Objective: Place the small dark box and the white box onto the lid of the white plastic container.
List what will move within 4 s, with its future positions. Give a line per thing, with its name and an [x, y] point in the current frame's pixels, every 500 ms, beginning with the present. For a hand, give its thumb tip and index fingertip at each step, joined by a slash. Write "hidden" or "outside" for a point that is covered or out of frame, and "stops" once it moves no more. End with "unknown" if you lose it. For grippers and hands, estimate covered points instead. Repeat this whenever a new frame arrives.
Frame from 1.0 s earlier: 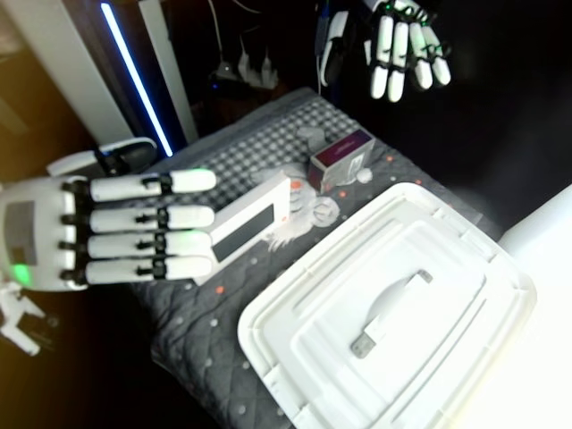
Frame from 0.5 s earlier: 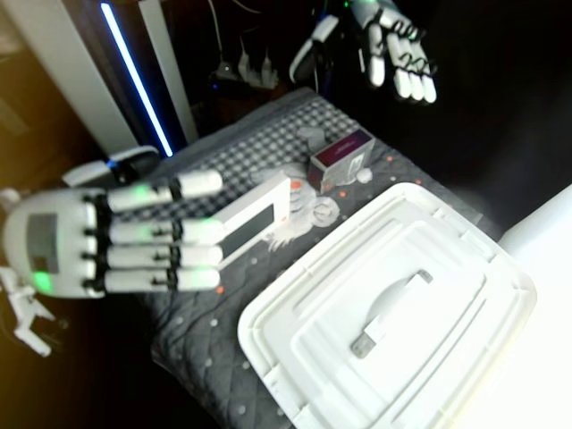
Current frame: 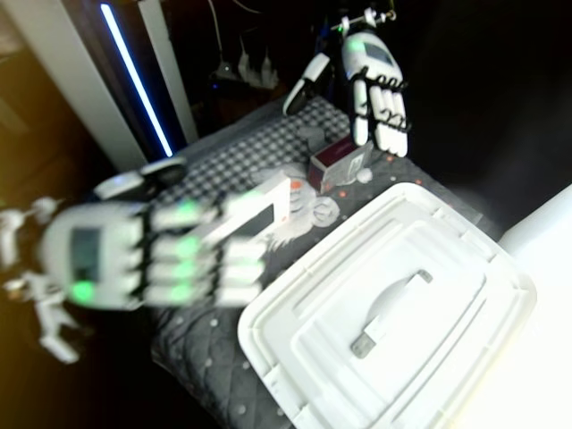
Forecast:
small dark box: [341, 161] [341, 161] [341, 161] [340, 160] [335, 147] [363, 157] [404, 180] [434, 207] [450, 231]
white box: [240, 228] [240, 228] [240, 228] [240, 228] [237, 230] [233, 238] [271, 253] [323, 290] [366, 340]
left robot hand: [185, 167]/[266, 200] [204, 153]/[303, 177] [210, 153]/[308, 181] [217, 191]/[295, 206] [223, 204]/[271, 213] [214, 210]/[262, 220] [248, 222]/[307, 234] [278, 223]/[356, 227] [287, 216]/[383, 204]
right robot hand: [287, 114]/[360, 144] [292, 114]/[369, 146] [287, 121]/[361, 163] [307, 142]/[340, 177] [316, 140]/[330, 166] [335, 147]/[353, 173] [372, 169]/[400, 197] [380, 180]/[428, 213] [363, 178]/[433, 217]

